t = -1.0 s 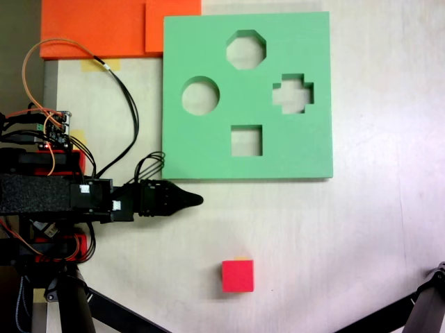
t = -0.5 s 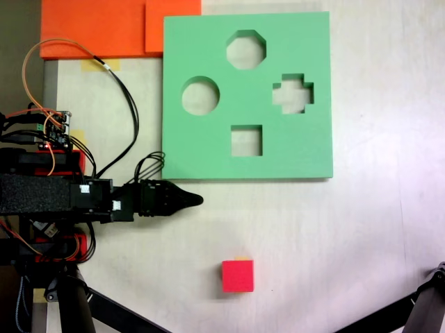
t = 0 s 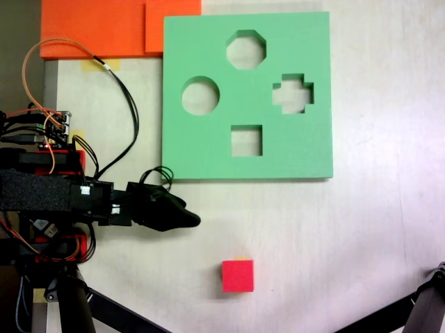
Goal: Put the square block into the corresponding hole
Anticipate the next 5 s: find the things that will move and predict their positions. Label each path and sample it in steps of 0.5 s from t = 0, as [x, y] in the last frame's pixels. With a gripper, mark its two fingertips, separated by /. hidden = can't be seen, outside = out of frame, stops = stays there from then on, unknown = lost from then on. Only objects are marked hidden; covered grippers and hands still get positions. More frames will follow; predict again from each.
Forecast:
red square block: [238, 276] [238, 276] [238, 276] [238, 276] [238, 275] [238, 274] [235, 270] [228, 259] [229, 208] [242, 154] [245, 140]
black robot gripper: [186, 204]/[200, 221] [194, 222]/[202, 252] [202, 241]/[203, 283] [210, 255]/[207, 307] [220, 256]/[219, 303] [230, 257]/[230, 300] [233, 254]/[233, 287] [224, 243]/[224, 276] [222, 192]/[221, 226] [237, 138]/[237, 172] [240, 124]/[242, 157]

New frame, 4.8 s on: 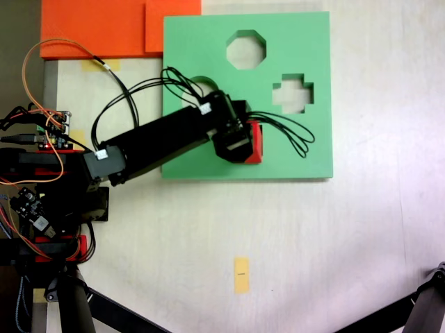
red square block: [245, 142] [246, 138] [247, 135] [246, 132] [244, 131] [243, 133] [245, 136] stops
black robot gripper: [240, 126]/[241, 159] [241, 122]/[242, 155] [242, 118]/[243, 151] [240, 116]/[241, 149] [238, 115]/[239, 148] [239, 117]/[240, 151] [241, 119]/[240, 161] [225, 123]/[233, 178] [202, 171]/[223, 206] [196, 200]/[208, 210] [199, 203]/[203, 205]

